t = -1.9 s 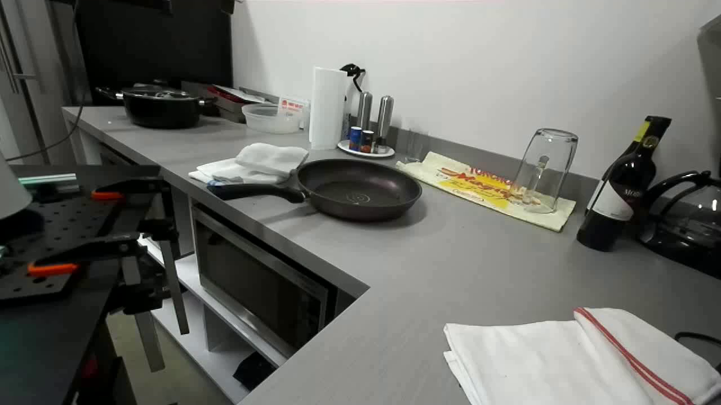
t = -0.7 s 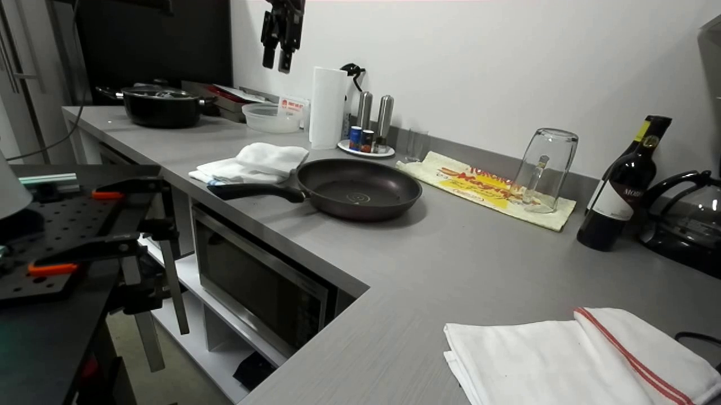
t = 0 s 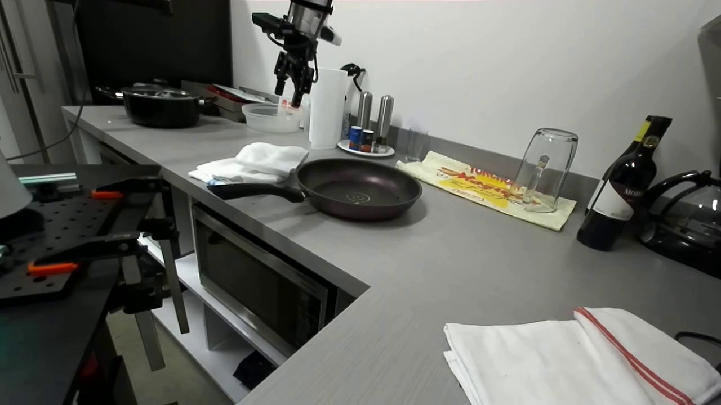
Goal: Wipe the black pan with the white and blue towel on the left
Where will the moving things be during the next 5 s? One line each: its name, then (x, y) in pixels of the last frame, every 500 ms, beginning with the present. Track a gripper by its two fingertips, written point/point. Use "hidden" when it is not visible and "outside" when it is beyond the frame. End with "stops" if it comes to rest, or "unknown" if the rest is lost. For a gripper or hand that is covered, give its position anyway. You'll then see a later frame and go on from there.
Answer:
white and blue towel: (272, 160) (272, 160) (272, 160) (272, 160) (272, 161) (272, 161) (271, 141) (280, 119) (299, 115) (298, 125) (296, 135)
gripper: (294, 109)/(279, 97) (285, 125)/(270, 112) (284, 148)/(268, 138) (281, 155)/(265, 146) (283, 162)/(269, 156) (279, 165)/(275, 163) (277, 144)/(274, 143) (287, 111)/(284, 110) (310, 108)/(307, 106) (306, 121)/(304, 117) (307, 136)/(305, 132)

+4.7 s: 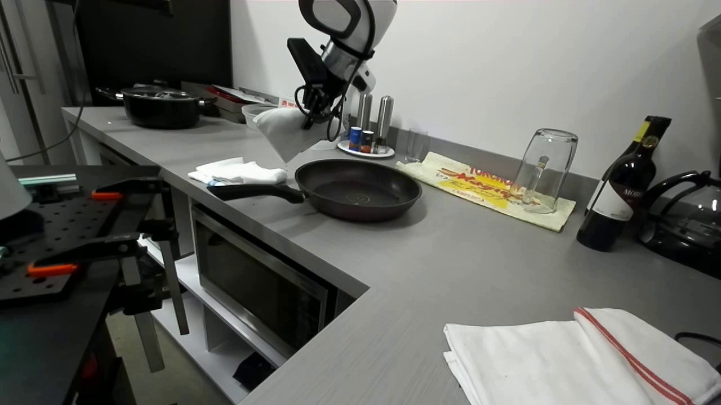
white and blue towel: (293, 130) (299, 139) (306, 148) (312, 161) (316, 172) (319, 175) (327, 180) (350, 190) (372, 197) (384, 178) (369, 146)
gripper: (304, 129)/(302, 125) (312, 139)/(311, 134) (319, 148)/(317, 143) (317, 167)/(315, 163) (318, 181)/(316, 177) (319, 184)/(317, 180) (325, 189)/(322, 186) (350, 200)/(347, 197) (380, 214)/(376, 213) (403, 197)/(399, 198) (380, 126)/(376, 129)

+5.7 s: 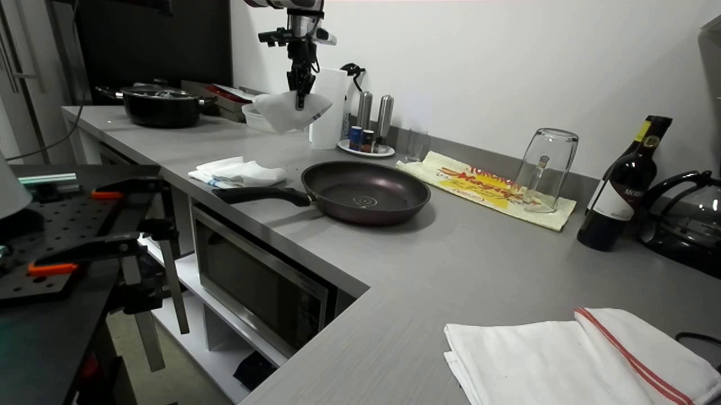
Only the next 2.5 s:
white and blue towel: (292, 110) (290, 134) (289, 159) stops
gripper: (300, 110)/(298, 109) (296, 134)/(294, 133) (286, 139)/(279, 132) (270, 119)/(259, 110) (241, 86)/(232, 80) (206, 69)/(205, 66)

